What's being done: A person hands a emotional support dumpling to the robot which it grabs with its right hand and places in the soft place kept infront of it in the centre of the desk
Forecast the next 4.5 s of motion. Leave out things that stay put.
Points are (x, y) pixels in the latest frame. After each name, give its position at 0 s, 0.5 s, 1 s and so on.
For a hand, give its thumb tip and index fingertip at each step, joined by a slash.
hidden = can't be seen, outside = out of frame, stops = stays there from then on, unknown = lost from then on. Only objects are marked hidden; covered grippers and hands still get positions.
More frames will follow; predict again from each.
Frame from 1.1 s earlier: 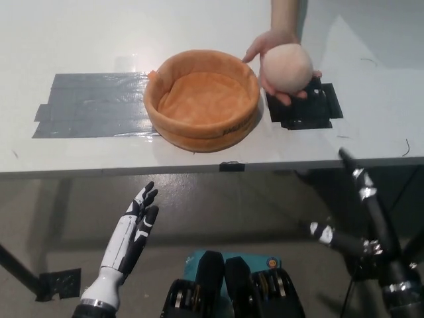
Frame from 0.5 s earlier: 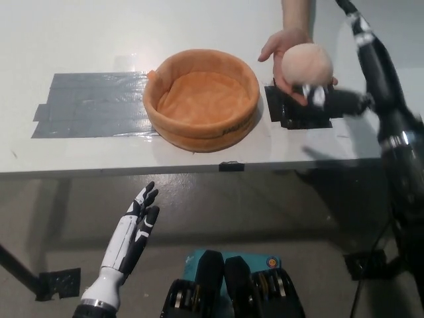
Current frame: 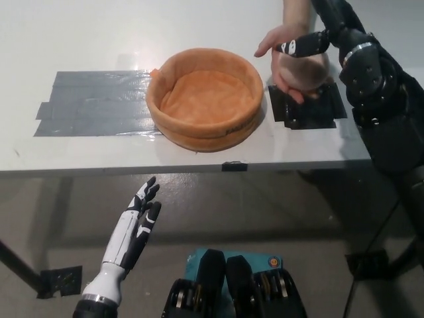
pale pink plush dumpling: (303, 66) (308, 62) (315, 63) (311, 42) (259, 21) (204, 57) (195, 95) (193, 107) stops
left robot hand, white and black: (158, 202)/(154, 177) (160, 202)/(156, 176) (161, 200)/(156, 174) (161, 198)/(157, 172) (161, 197)/(157, 171) (163, 196)/(158, 170) (165, 194)/(160, 167) (165, 190)/(160, 163) (164, 186)/(159, 160) (164, 196)/(158, 171)
right robot hand, black: (275, 48)/(295, 0) (283, 74)/(295, 10) (294, 80)/(304, 33) (288, 47)/(302, 26) (235, 23)/(245, 8) (184, 54)/(193, 14) (179, 65)/(201, 2) (209, 25)/(258, 0) (269, 132)/(319, 72) (285, 199)/(315, 139)
human hand: (256, 56)/(302, 102) (258, 53)/(302, 100) (262, 55)/(298, 102) (268, 41)/(300, 85) (270, 13)/(295, 56) outside outside outside outside outside

